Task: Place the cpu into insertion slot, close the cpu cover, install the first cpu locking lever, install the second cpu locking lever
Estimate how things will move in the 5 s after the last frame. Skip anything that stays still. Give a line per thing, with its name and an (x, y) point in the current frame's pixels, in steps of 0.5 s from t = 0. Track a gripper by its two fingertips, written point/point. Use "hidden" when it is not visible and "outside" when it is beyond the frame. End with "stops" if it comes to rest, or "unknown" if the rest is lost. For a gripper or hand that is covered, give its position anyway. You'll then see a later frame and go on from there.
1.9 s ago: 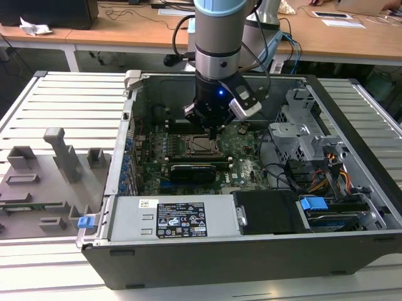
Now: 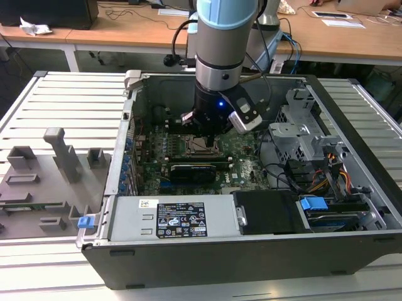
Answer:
gripper: (210, 145)/(209, 145) (205, 148)/(205, 148) (196, 149)/(196, 149) (196, 150)/(196, 150) (193, 152)/(193, 152) (193, 155)/(192, 155) (191, 153)/(191, 153) (190, 150)/(190, 151) (190, 151)/(190, 151) (190, 154)/(190, 154) (188, 155)/(188, 155)

